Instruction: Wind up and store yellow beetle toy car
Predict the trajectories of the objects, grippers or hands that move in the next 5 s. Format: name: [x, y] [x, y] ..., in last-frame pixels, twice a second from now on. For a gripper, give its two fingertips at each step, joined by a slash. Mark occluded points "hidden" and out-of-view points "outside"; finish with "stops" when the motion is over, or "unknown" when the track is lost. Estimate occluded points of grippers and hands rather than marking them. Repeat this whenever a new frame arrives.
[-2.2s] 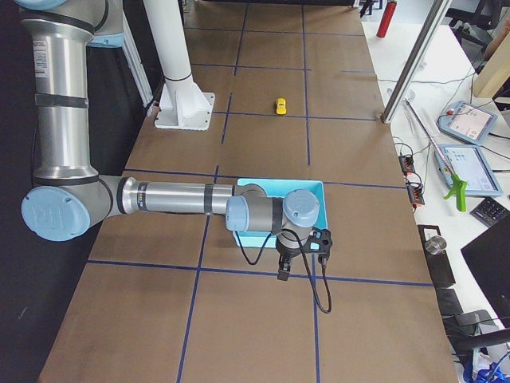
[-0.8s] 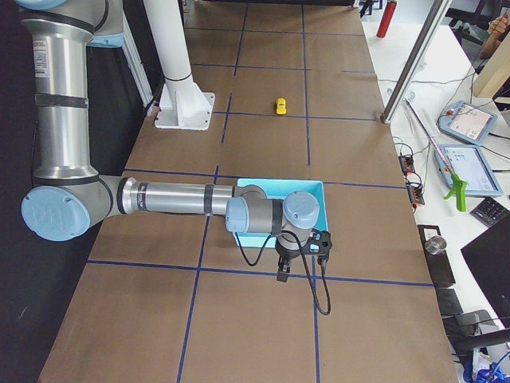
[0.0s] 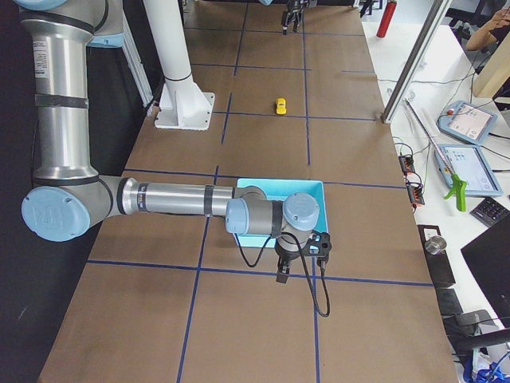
robot's left gripper: [294, 31]/[286, 34] [278, 62]/[264, 63] [274, 82]/[257, 81] [282, 86]/[264, 85] [287, 95]/[270, 94] [292, 104]/[275, 102] [290, 107]/[273, 106] [288, 111]/[271, 109] [288, 111]/[274, 110] [288, 110]/[278, 109] [286, 114]/[277, 113]

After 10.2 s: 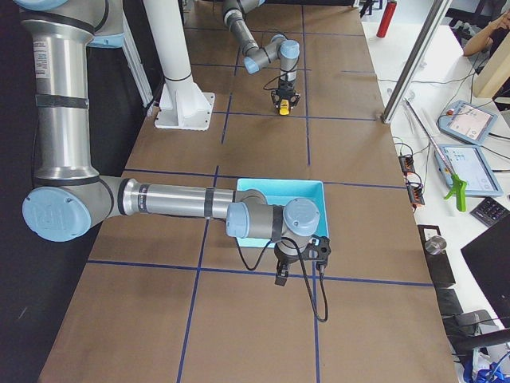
yellow beetle toy car: [284, 107] [284, 105] [285, 103] [285, 100] [285, 97] [285, 97] [285, 112] [284, 136] [284, 163] [284, 181] [284, 181]
robot's left gripper: [288, 113]/[279, 112] [288, 110]/[279, 109] [288, 108]/[279, 107] [288, 106]/[279, 104] [289, 103]/[279, 101] [289, 101]/[280, 100] [293, 99]/[277, 97] [293, 99]/[277, 97] [293, 99]/[277, 96] [303, 82]/[287, 81] [314, 63]/[298, 64]
robot's right gripper: [284, 252]/[279, 279] [284, 251]/[279, 279] [284, 251]/[279, 278] [284, 251]/[279, 278] [284, 251]/[279, 278] [284, 251]/[279, 278] [284, 251]/[280, 278] [284, 251]/[280, 278] [283, 248]/[279, 275] [284, 233]/[284, 258] [296, 195]/[303, 218]

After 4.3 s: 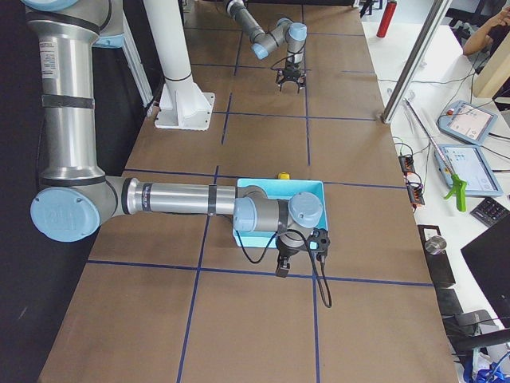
robot's left gripper: [299, 89]/[283, 87] [310, 70]/[294, 71] [314, 52]/[299, 54] [311, 32]/[300, 37] [301, 10]/[298, 18] outside/[304, 4] outside outside stops
robot's right gripper: [282, 242]/[280, 268] [294, 208]/[298, 231] [296, 175]/[308, 194] [289, 163]/[310, 174] [278, 159]/[301, 164] [273, 164]/[295, 166] [267, 170]/[288, 172] [265, 173]/[285, 175] [268, 175]/[289, 177] [272, 178]/[293, 179] [271, 179]/[292, 180]

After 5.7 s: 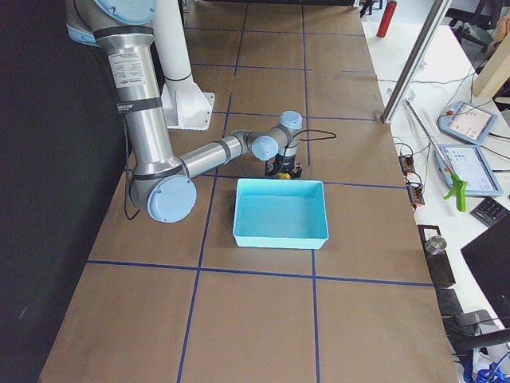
yellow beetle toy car: [284, 181] [287, 169] [288, 165] [283, 177] [279, 190] [276, 200] [275, 209] [274, 213] stops
robot's right gripper: [272, 182]/[290, 183] [279, 179]/[289, 179] [286, 152]/[296, 153] [282, 154]/[294, 154] [271, 193]/[283, 193] [273, 212]/[285, 213] [269, 210]/[280, 211] [266, 209]/[282, 210] [267, 204]/[291, 207] [279, 199]/[301, 212] [290, 202]/[298, 225]

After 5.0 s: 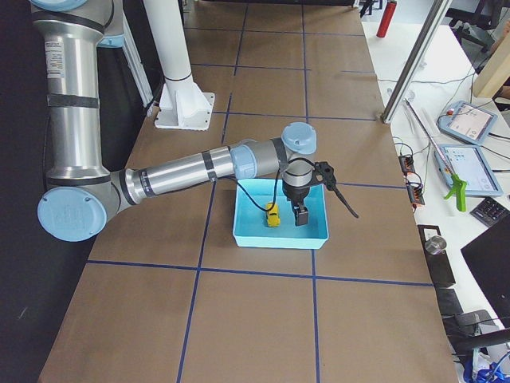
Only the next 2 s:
robot's right gripper: [290, 202]/[298, 225] [292, 223]/[291, 248] [282, 238]/[280, 266] stops

